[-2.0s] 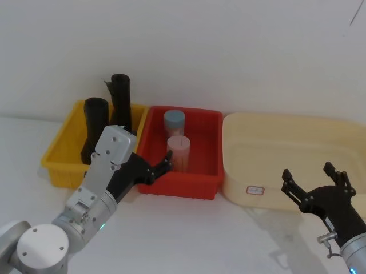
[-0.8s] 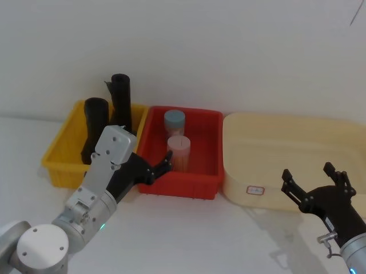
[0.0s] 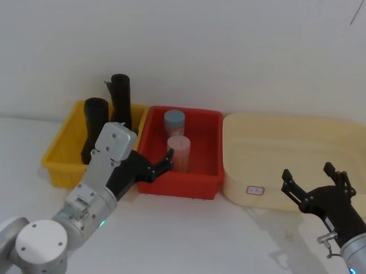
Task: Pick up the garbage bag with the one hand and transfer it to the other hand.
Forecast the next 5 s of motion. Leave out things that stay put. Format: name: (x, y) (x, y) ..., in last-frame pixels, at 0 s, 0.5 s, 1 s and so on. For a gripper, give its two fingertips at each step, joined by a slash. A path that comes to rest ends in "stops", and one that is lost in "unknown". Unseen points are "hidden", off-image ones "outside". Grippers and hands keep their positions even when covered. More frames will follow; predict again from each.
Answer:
robot's left gripper: (139, 133)/(172, 155) (130, 120)/(164, 139) (91, 121)/(126, 138) (60, 129)/(96, 144) (54, 134)/(89, 147) (56, 131)/(91, 143) (68, 130)/(100, 143) (80, 135)/(110, 149) (80, 137)/(110, 151) (69, 134)/(102, 146) (72, 132)/(104, 143)

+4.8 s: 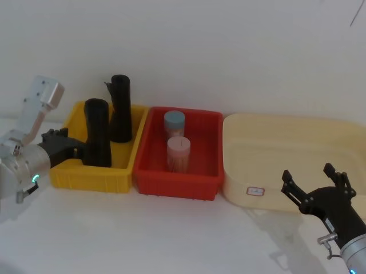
robot's left gripper: (69, 132)/(102, 143) (78, 132)/(109, 143) (83, 128)/(112, 140) (82, 126)/(111, 138) (86, 127)/(108, 136) (89, 128)/(105, 135) stops
robot's right gripper: (285, 170)/(325, 162) (285, 170)/(325, 162) (285, 170)/(325, 162) (285, 170)/(325, 162) (285, 170)/(325, 162) (285, 170)/(325, 162) (282, 168)/(322, 159) (269, 151)/(306, 140) (240, 143)/(273, 130) (207, 142)/(236, 127) (184, 140)/(211, 124)

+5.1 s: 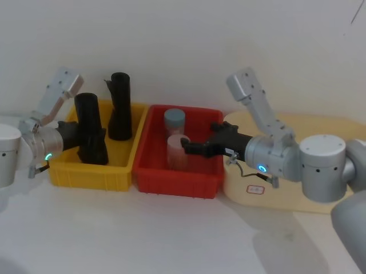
pink-lidded toothpick jar: (178, 154) (178, 154) (178, 154) (178, 154) (179, 154) (180, 152) (183, 142) (206, 103) (249, 83) (287, 104) (285, 163)
robot's right gripper: (180, 140)/(207, 124) (169, 147)/(195, 130) (165, 152)/(190, 135) (162, 152)/(187, 136) (164, 151)/(185, 138) (167, 149)/(183, 139) (170, 135)/(188, 123) (195, 94)/(215, 83) (236, 75)/(260, 65) (273, 99)/(297, 92) (280, 133)/(306, 129)

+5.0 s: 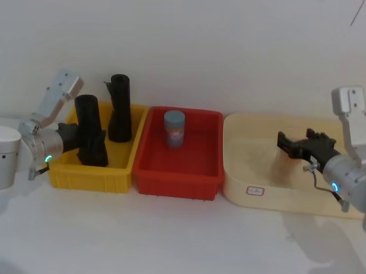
black garbage bag roll: (90, 130) (90, 129) (89, 103) (96, 48) (119, 9) hidden hidden hidden hidden hidden hidden
pink-lidded toothpick jar: (285, 163) (276, 162) stops
robot's left gripper: (90, 128)/(104, 134) (90, 128)/(104, 134) (88, 100)/(102, 106) (95, 39)/(110, 44) outside outside outside outside stops
robot's right gripper: (280, 133)/(306, 129) (278, 146)/(310, 143) (278, 150)/(310, 148) (278, 151)/(310, 149) (279, 149)/(312, 147) (281, 136)/(314, 129) (279, 126)/(311, 114) (279, 124)/(311, 111) (279, 117)/(314, 106) (274, 108)/(309, 97) (272, 93)/(310, 81)

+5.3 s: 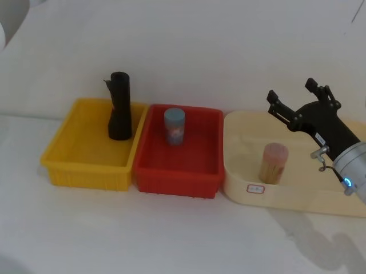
robot's right gripper: (270, 91)/(308, 79) (269, 87)/(307, 74) (278, 90)/(316, 78) (278, 97)/(315, 87) (276, 98)/(313, 89) (276, 105)/(314, 96) (280, 142)/(319, 134) (285, 169)/(325, 161) stops

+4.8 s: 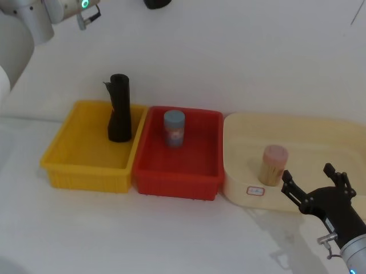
black garbage bag roll: (146, 0) (141, 0) (140, 22) (139, 44) (138, 66) (140, 88) (143, 111) (145, 131) (146, 138) (147, 143) (148, 147)
robot's left gripper: outside outside (139, 14)/(153, 20) (138, 38)/(152, 45) (138, 62)/(152, 70) (139, 83)/(154, 92) (141, 104)/(156, 113) (144, 125)/(160, 134) (146, 140)/(163, 150) stops

